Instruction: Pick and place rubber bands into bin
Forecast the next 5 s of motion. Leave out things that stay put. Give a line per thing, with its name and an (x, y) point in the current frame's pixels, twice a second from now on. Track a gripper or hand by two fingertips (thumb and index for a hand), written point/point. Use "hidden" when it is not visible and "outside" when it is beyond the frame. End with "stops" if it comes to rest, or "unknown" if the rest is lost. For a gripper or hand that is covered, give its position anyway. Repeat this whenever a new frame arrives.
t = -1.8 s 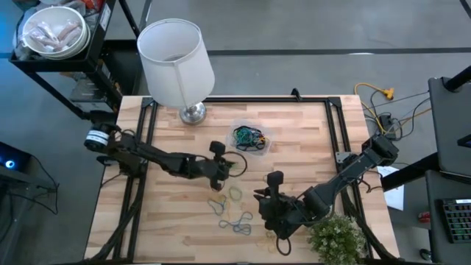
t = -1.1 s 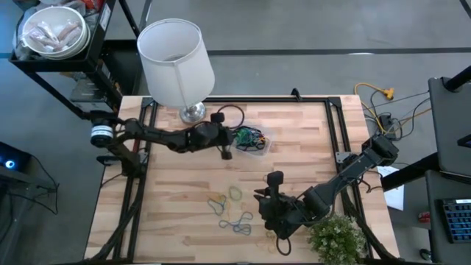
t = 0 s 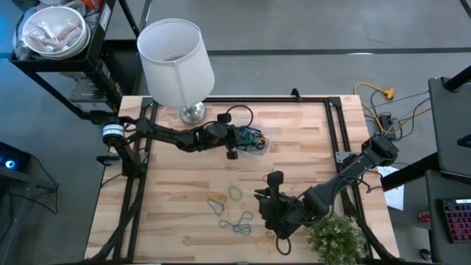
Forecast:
robot's left gripper: (244, 130)/(245, 135) (230, 143)/(230, 148) (214, 168)/(213, 173) stops
robot's right gripper: (255, 193)/(255, 190) (259, 197)/(260, 193) (258, 202)/(258, 199) (264, 202)/(264, 199) (264, 197)/(264, 195) (264, 200)/(264, 198) (263, 202)/(263, 199) (263, 205)/(264, 202) stops

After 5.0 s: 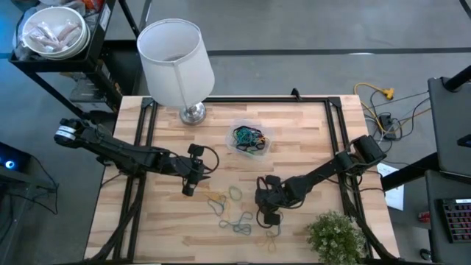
robot's left gripper: (212, 170)/(211, 175) (212, 170)/(211, 175) (212, 170)/(211, 175) (212, 170)/(211, 175) (212, 170)/(211, 176) (212, 170)/(211, 175) (212, 170)/(211, 176) (212, 171)/(211, 176) (209, 182)/(207, 188) (205, 196)/(204, 201) (209, 194)/(207, 199)
robot's right gripper: (266, 204)/(266, 204) (258, 199)/(258, 199) (249, 183)/(249, 183) (245, 166)/(245, 166) (245, 140)/(245, 140) (246, 128)/(247, 127) (245, 134)/(246, 132) (242, 150)/(244, 143) (245, 184)/(244, 179) (247, 192)/(247, 188) (247, 192)/(247, 188)

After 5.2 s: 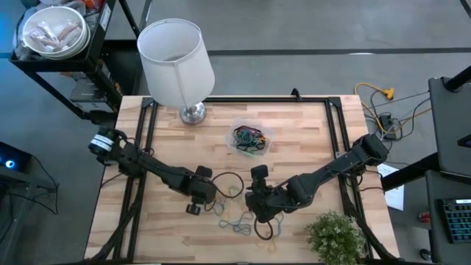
yellow rubber band: hidden (211, 192) (211, 192) (211, 192) (212, 191) hidden hidden (236, 166) stops
robot's left gripper: (208, 191)/(207, 196) (204, 192)/(203, 196) (202, 191)/(202, 191) (204, 182)/(204, 182) (209, 175)/(209, 175) (216, 173)/(216, 173) (228, 162)/(228, 162) (241, 142)/(241, 142) (236, 148)/(236, 148) (232, 172)/(232, 172) (238, 171)/(236, 174)
robot's right gripper: (247, 191)/(247, 188) (248, 191)/(247, 188) (248, 191)/(248, 188) (248, 191)/(248, 188) (248, 191)/(248, 188) (248, 191)/(248, 188) (255, 183)/(256, 180) (265, 184)/(266, 182) stops

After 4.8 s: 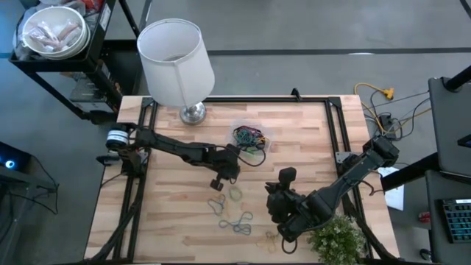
yellow rubber band: (240, 166) (240, 166) (240, 165) (242, 165) (242, 164) (243, 162) (244, 157) (246, 151) (249, 144) stops
robot's left gripper: (236, 172)/(236, 174) (239, 167)/(237, 172) (240, 167)/(238, 171) (236, 166)/(235, 171) (236, 167)/(236, 168) (238, 165)/(238, 165) (241, 159)/(241, 159) (244, 142)/(244, 142) (245, 136)/(245, 136) (246, 134)/(246, 137) (224, 157)/(224, 161)

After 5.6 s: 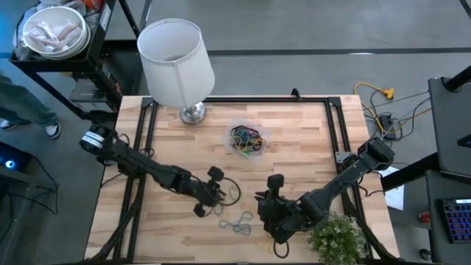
light green rubber band: (235, 194) (235, 194) (235, 194) (235, 194) (234, 191) (233, 186) (237, 167) (242, 144) (243, 139) stops
robot's left gripper: (225, 195)/(223, 198) (234, 195)/(232, 199) (236, 195)/(234, 199) (234, 198)/(232, 201) (232, 197)/(232, 198) (233, 188)/(233, 188) (236, 168)/(236, 168) (241, 138)/(241, 138) (243, 132)/(243, 132) (243, 131)/(243, 132) (237, 132)/(238, 134)

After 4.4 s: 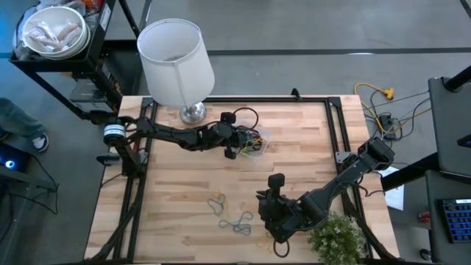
flat black device: hidden hidden hidden hidden hidden hidden (31, 3) (54, 26) stops
human hand: outside outside outside outside outside outside (24, 1)/(27, 10) (46, 18)/(49, 31) (45, 18)/(46, 32) outside outside
robot's left gripper: (244, 131)/(244, 131) (241, 129)/(241, 132) (225, 151)/(225, 154) (213, 172)/(212, 175) stops
robot's right gripper: (257, 194)/(257, 192) (257, 196)/(258, 193) (268, 206)/(268, 203) (278, 217)/(278, 214) (280, 234)/(280, 231) (278, 237)/(277, 235) (278, 236)/(277, 234) (279, 235)/(278, 232) (278, 235)/(277, 233) (277, 236)/(277, 234) (271, 221)/(271, 220)

